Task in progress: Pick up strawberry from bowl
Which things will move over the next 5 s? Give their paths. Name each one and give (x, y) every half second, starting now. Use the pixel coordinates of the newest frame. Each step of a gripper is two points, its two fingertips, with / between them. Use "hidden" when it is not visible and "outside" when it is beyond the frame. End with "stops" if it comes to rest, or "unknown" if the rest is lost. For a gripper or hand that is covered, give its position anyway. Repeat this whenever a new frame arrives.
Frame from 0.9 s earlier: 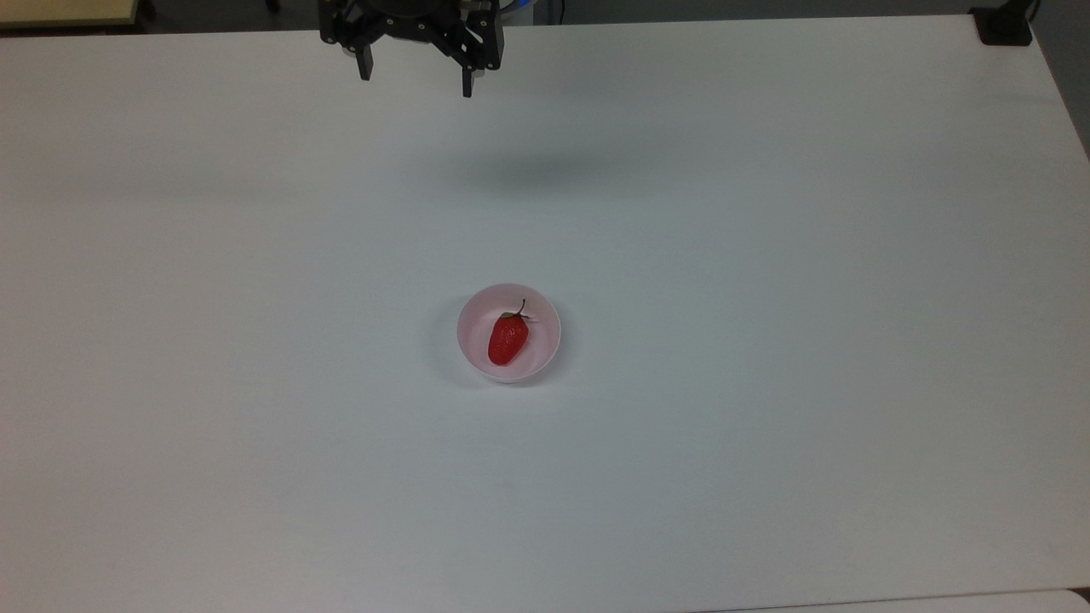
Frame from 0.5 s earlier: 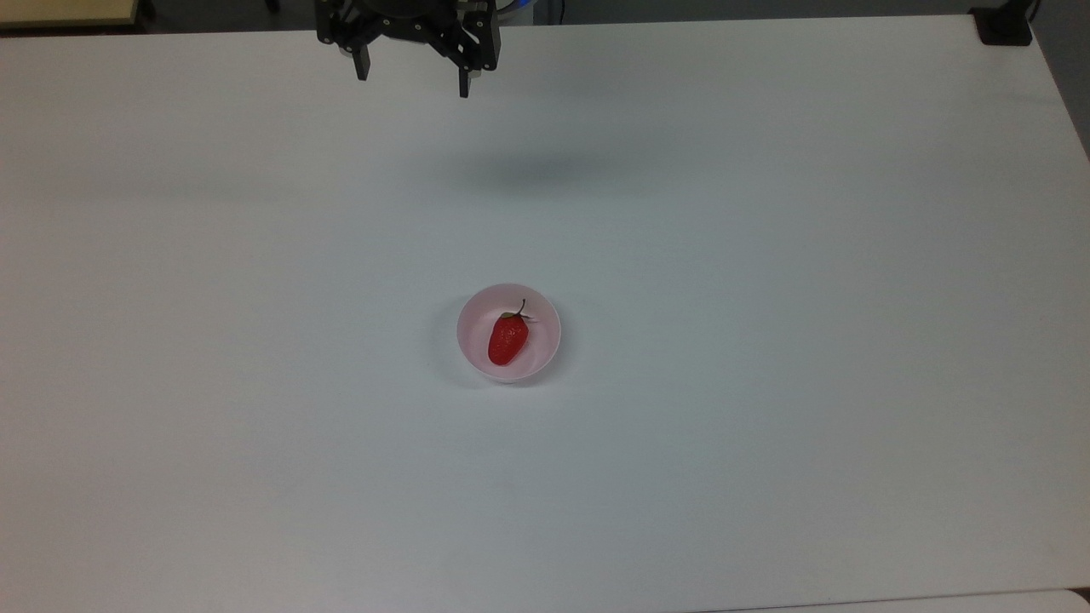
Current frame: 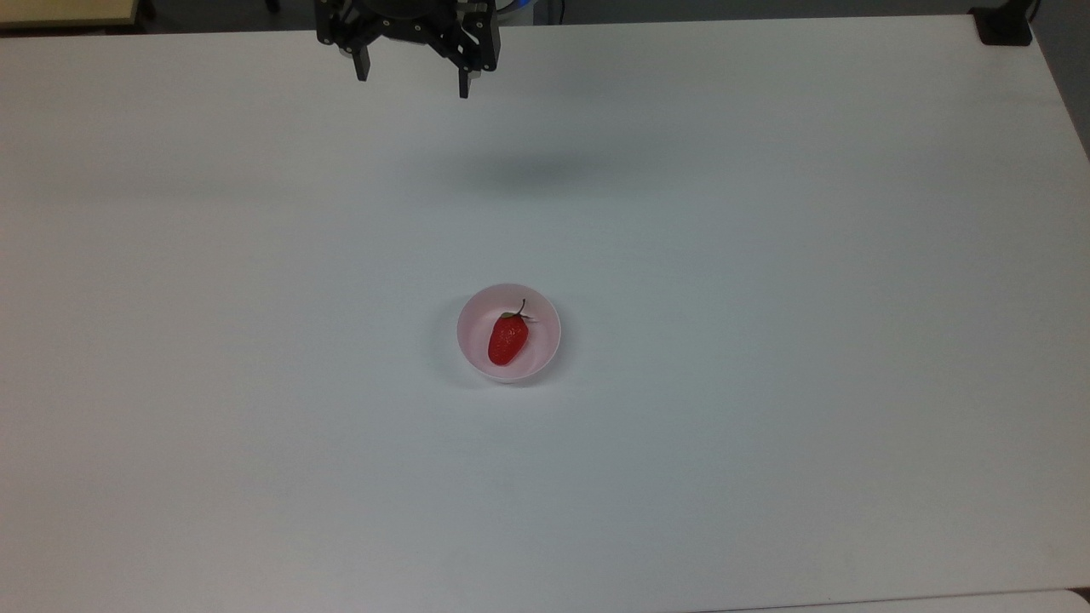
red strawberry: (508, 337) (508, 337) (508, 337) (508, 337) (508, 337) (508, 337) (508, 337) (508, 337) (509, 339) (506, 342) (485, 301)
gripper: (370, 79)/(460, 93) (368, 81)/(459, 95) (371, 121)/(461, 135) (376, 169)/(464, 183) (410, 244)/(492, 264) (470, 290)/(530, 312) (475, 305)/(529, 328) (492, 321)/(544, 343) (497, 328)/(541, 348) (500, 335)/(532, 348) (472, 293)/(508, 301)

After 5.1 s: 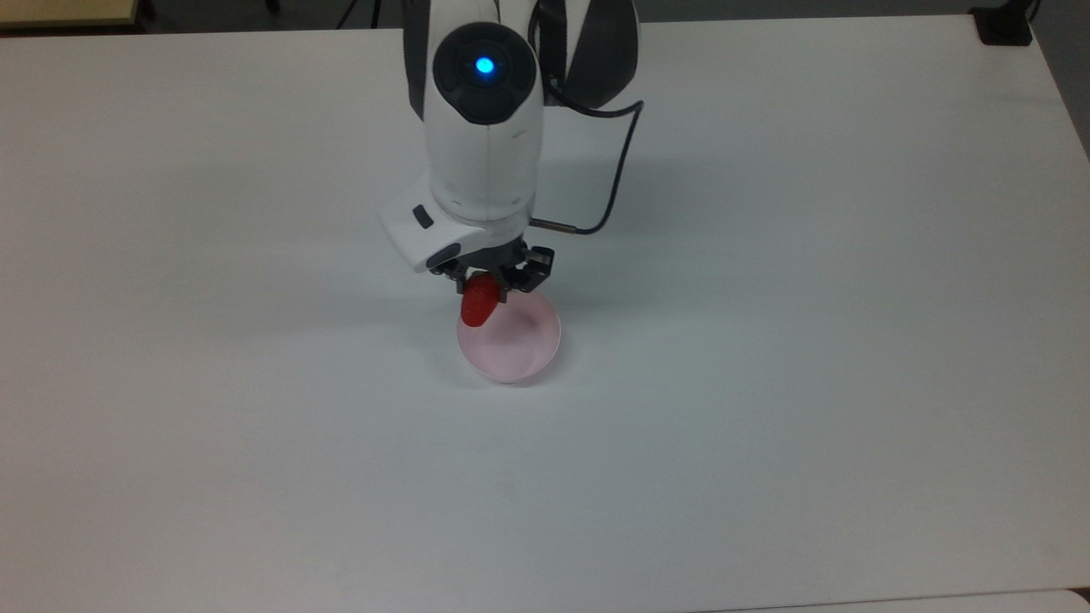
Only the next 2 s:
red strawberry: (482, 296) (375, 298) (335, 334) stops
gripper: (466, 291)/(503, 298) (358, 296)/(395, 298) (322, 333)/(357, 336) (296, 327)/(367, 332) (313, 224)/(402, 231)

